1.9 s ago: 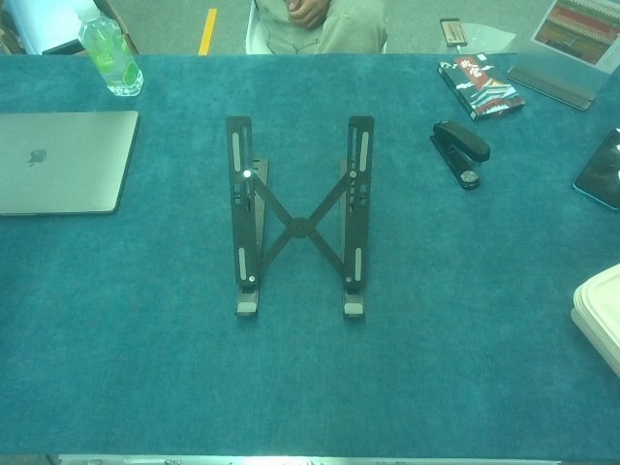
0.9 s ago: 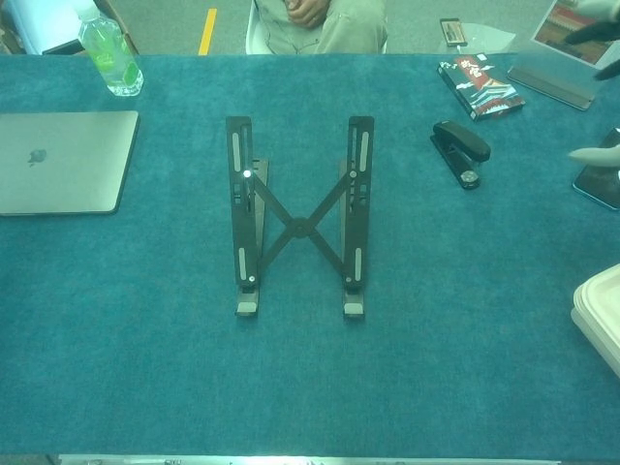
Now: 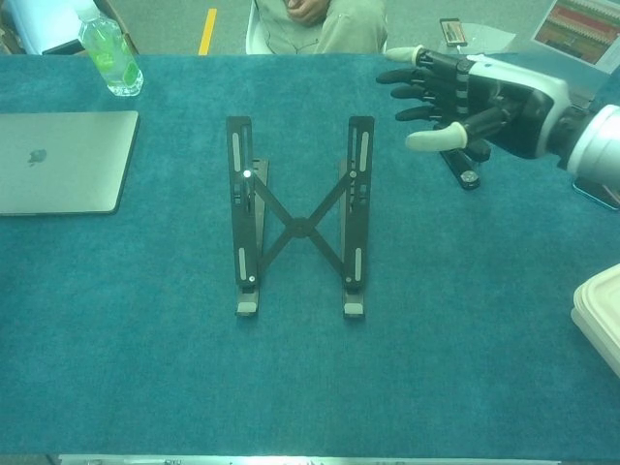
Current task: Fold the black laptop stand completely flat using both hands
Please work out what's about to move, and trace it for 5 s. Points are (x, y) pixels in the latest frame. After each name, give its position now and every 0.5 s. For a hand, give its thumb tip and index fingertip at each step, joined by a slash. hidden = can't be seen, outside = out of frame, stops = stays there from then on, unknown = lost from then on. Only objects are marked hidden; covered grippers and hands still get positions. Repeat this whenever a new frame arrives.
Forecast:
black laptop stand: (300, 217) (300, 217) (294, 219) (286, 229) (287, 243) (288, 249) stops
left robot hand: outside outside outside outside (0, 189)/(18, 119) (63, 216)/(107, 151) (134, 251)/(189, 198) (181, 277)/(241, 234) (195, 277)/(254, 235) (200, 251)/(259, 211) (205, 237)/(265, 199)
right robot hand: (406, 142)/(385, 54) (360, 139)/(346, 61) (341, 151)/(316, 71) (356, 175)/(302, 75) (387, 253)/(296, 122) (401, 282)/(298, 141) (397, 290)/(297, 149) (390, 290)/(295, 153) (388, 289)/(294, 154) stops

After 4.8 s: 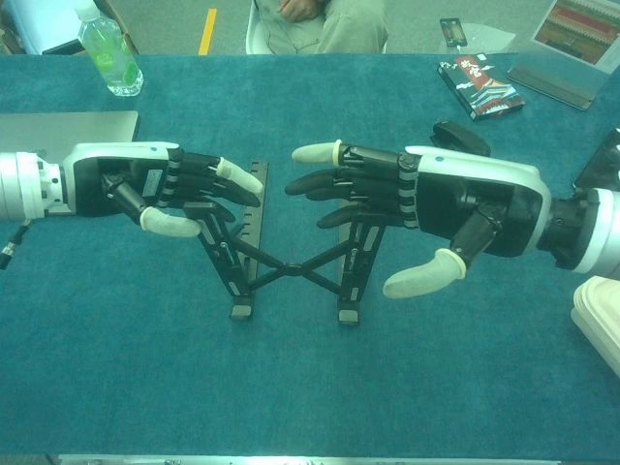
left robot hand: (201, 230)/(262, 190) (211, 247)/(270, 213) (209, 267)/(269, 234) (206, 278)/(268, 246) (210, 276)/(270, 246) (209, 273)/(267, 243) (208, 270)/(265, 241) (207, 269)/(262, 240) (204, 266)/(261, 238) (206, 262)/(262, 232) (213, 243)/(265, 215)
right robot hand: (384, 290)/(292, 156) (385, 296)/(290, 159) (390, 291)/(296, 153) (399, 273)/(310, 137) (410, 251)/(339, 125) (403, 254)/(343, 148) (400, 268)/(343, 170) (402, 291)/(341, 196) (400, 313)/(336, 219) (406, 306)/(342, 209) (420, 258)/(358, 146)

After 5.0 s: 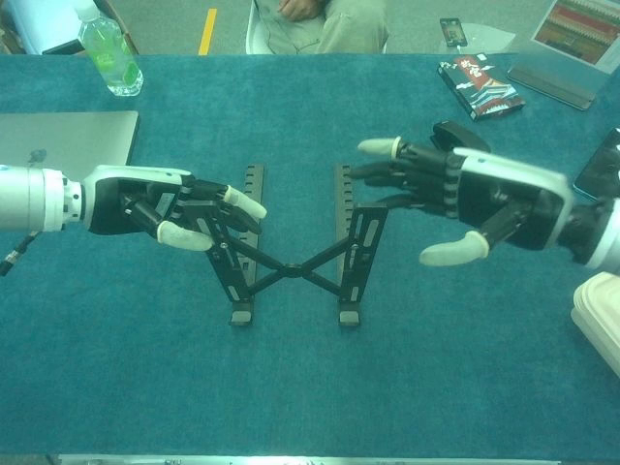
black laptop stand: (290, 251) (291, 245) (292, 237) (292, 226) (294, 240) stops
left robot hand: (213, 243)/(265, 215) (226, 223)/(273, 196) (222, 194)/(265, 164) (201, 157)/(241, 117) (182, 144)/(222, 94) (165, 141)/(204, 81) (136, 170)/(185, 102) (145, 202)/(198, 137) (176, 215)/(229, 153) (182, 219)/(233, 159) (197, 226)/(245, 166)
right robot hand: (420, 258)/(358, 146) (450, 222)/(390, 103) (465, 201)/(408, 74) (463, 196)/(415, 60) (458, 199)/(414, 61) (456, 207)/(415, 67) (441, 226)/(386, 103) (414, 239)/(347, 137) (398, 249)/(324, 167) (385, 253)/(308, 183) (378, 257)/(298, 196)

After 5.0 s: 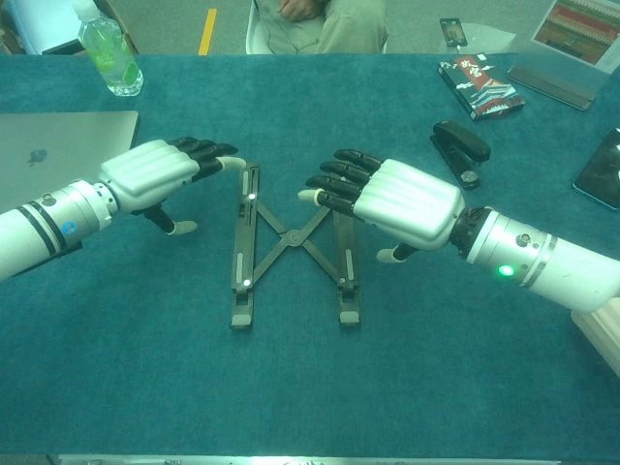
black laptop stand: (294, 242) (294, 242) (294, 242) (294, 242) (290, 240) (284, 240) (279, 241) (273, 242) (269, 243) stops
left robot hand: (197, 226)/(245, 166) (210, 230)/(259, 170) (216, 233)/(263, 173) (221, 237)/(268, 178) (225, 242)/(273, 182) (227, 246)/(277, 187) (232, 252)/(281, 193) (234, 254)/(282, 195) (234, 256)/(282, 197) stops
right robot hand: (378, 257)/(298, 196) (370, 264)/(294, 207) (360, 262)/(285, 204) (356, 262)/(278, 204) (352, 260)/(274, 202) (344, 258)/(266, 199) (334, 256)/(257, 195) (323, 253)/(249, 192) (312, 249)/(243, 191) (303, 244)/(243, 190) (299, 242)/(243, 189)

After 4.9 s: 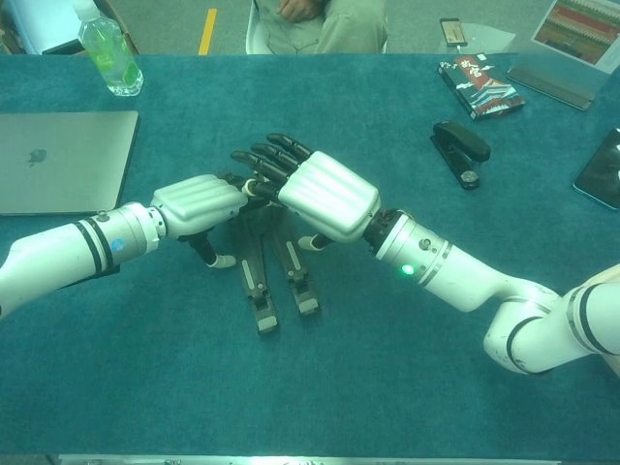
left robot hand: (235, 261)/(284, 201) (233, 256)/(284, 199) (223, 250)/(286, 201) (229, 250)/(287, 216) (234, 250)/(289, 225) (235, 255)/(292, 229) (237, 256)/(293, 230) (237, 253)/(303, 227) (235, 255)/(299, 230) (234, 256)/(295, 232) (238, 252)/(294, 232)
right robot hand: (298, 242)/(243, 190) (299, 242)/(243, 188) (309, 213)/(243, 126) (347, 170)/(293, 62) (372, 142)/(326, 22) (370, 143)/(325, 23) (370, 144)/(325, 24) (372, 143)/(329, 22) (373, 144)/(330, 22) (371, 145)/(330, 25) (369, 146)/(328, 28)

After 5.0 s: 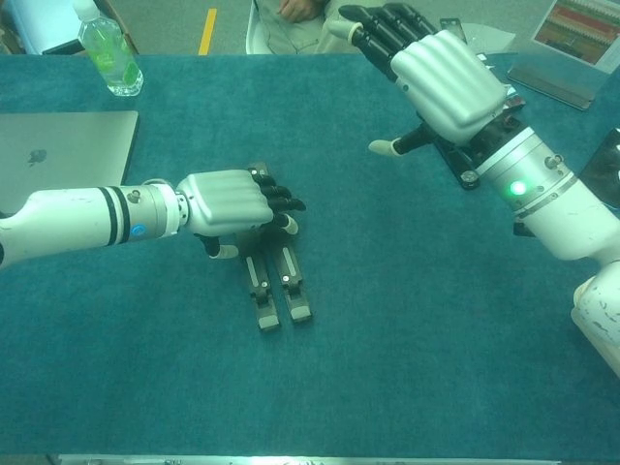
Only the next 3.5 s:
left robot hand: (238, 252)/(294, 232) (241, 248)/(292, 233) (243, 243)/(289, 233) (243, 240)/(285, 230) (239, 211)/(282, 184) (194, 146)/(236, 97) (102, 128)/(128, 58) outside
right robot hand: (369, 146)/(328, 28) (369, 147)/(328, 29) (368, 147)/(328, 29) (368, 144)/(327, 24) (393, 136)/(360, 12) (447, 134)/(429, 9) (534, 139)/(540, 8) outside

